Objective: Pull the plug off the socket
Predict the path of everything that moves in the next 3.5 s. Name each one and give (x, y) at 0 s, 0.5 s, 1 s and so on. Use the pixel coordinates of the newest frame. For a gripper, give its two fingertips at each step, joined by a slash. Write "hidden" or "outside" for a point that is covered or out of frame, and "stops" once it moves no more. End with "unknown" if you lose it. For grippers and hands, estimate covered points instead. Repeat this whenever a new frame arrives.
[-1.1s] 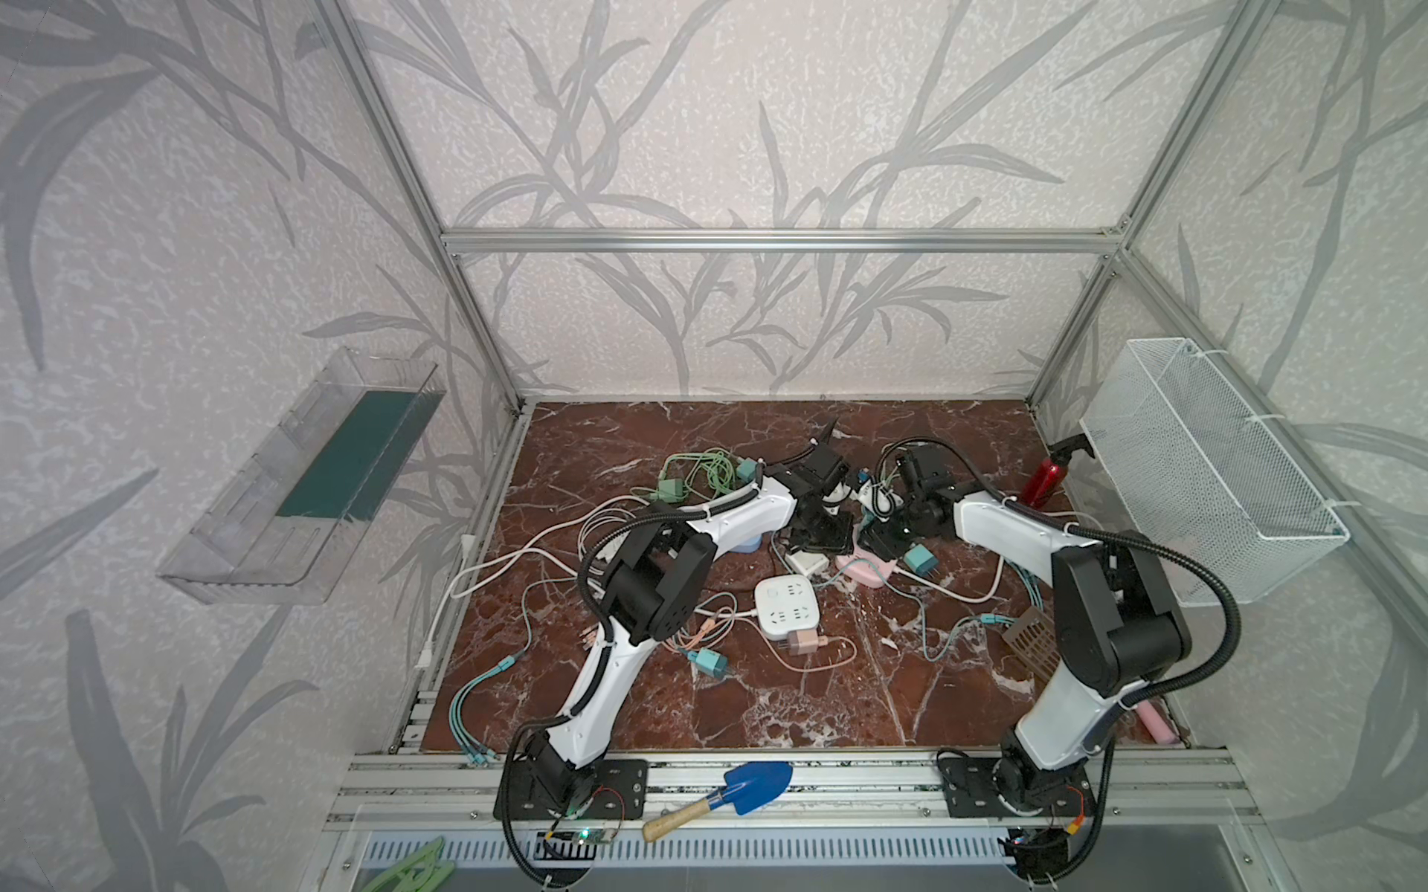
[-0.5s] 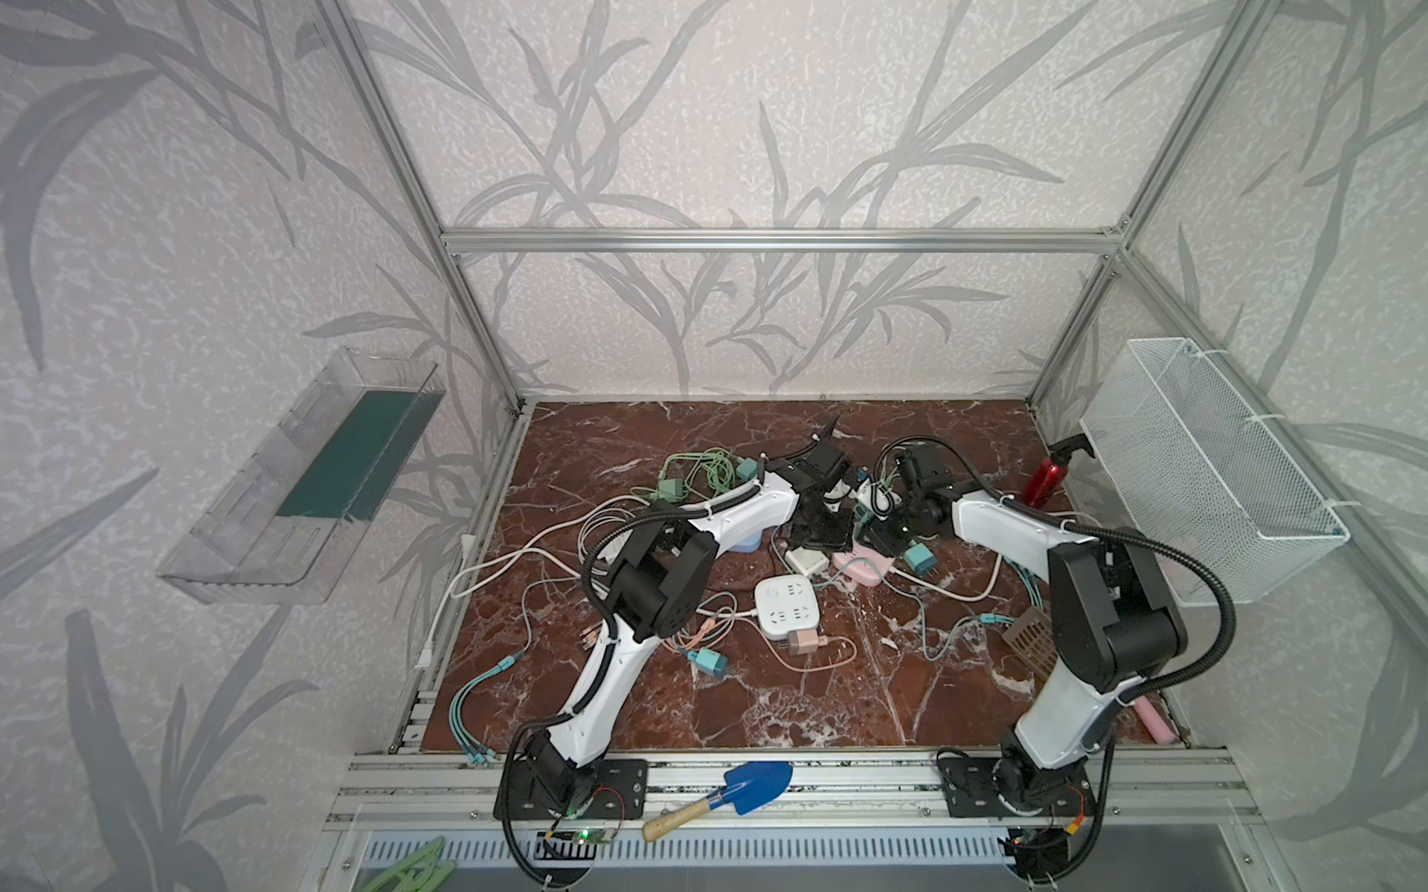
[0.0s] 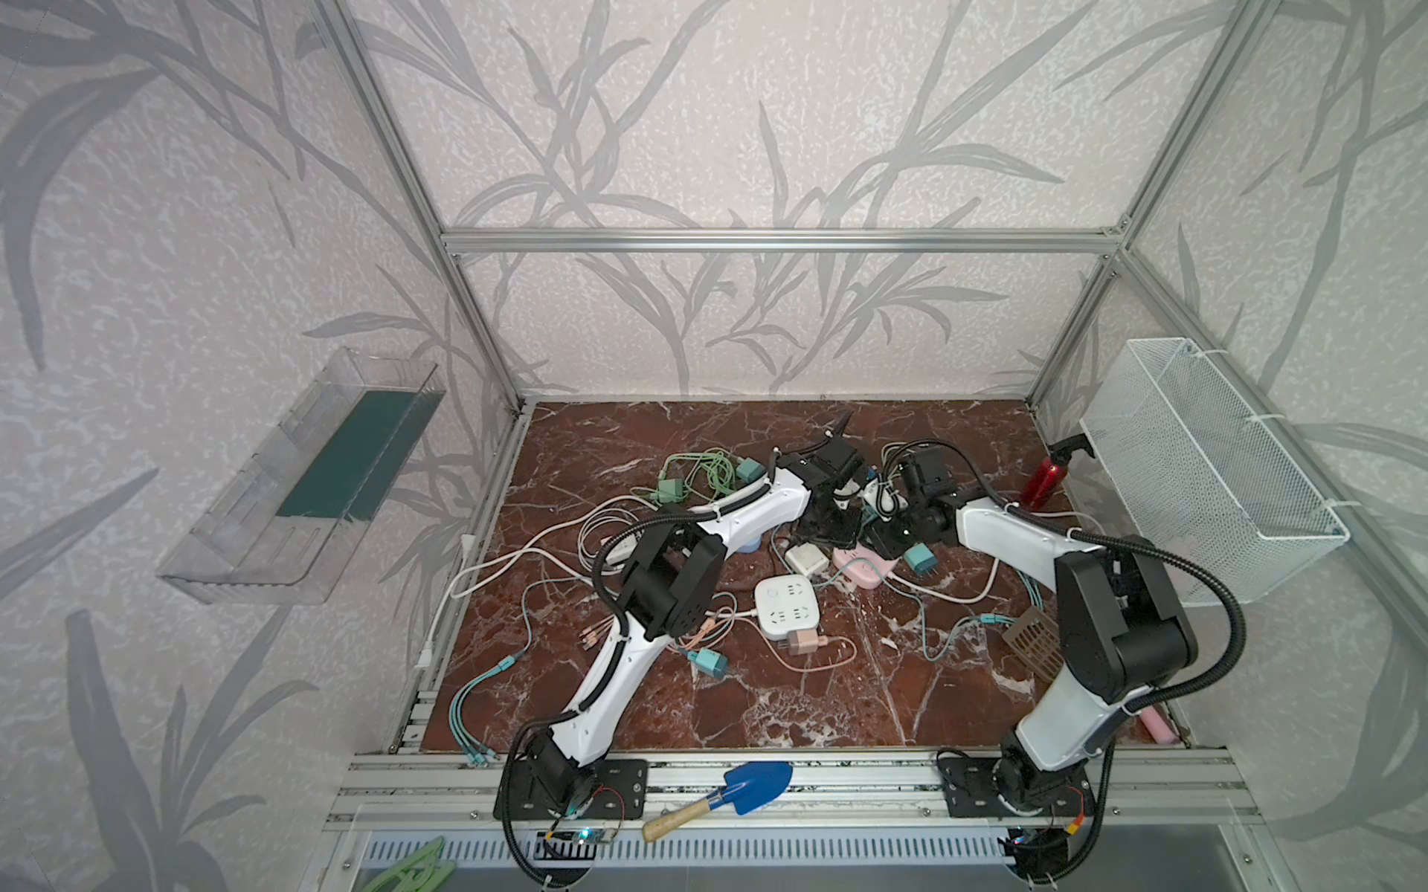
robot's left gripper: (841, 545)/(858, 548) (841, 543)/(856, 546) (837, 546)/(855, 549) (830, 527)/(856, 529) (744, 503)/(789, 502) (616, 529)/(671, 520) (550, 549)/(607, 537) (553, 532)/(602, 521)
robot's right gripper: (860, 540)/(875, 528) (859, 540)/(875, 527) (877, 504)/(895, 494) (874, 527)/(903, 514) (907, 505)/(958, 491) (914, 548)/(965, 538) (914, 521)/(965, 514) (915, 519)/(967, 513)

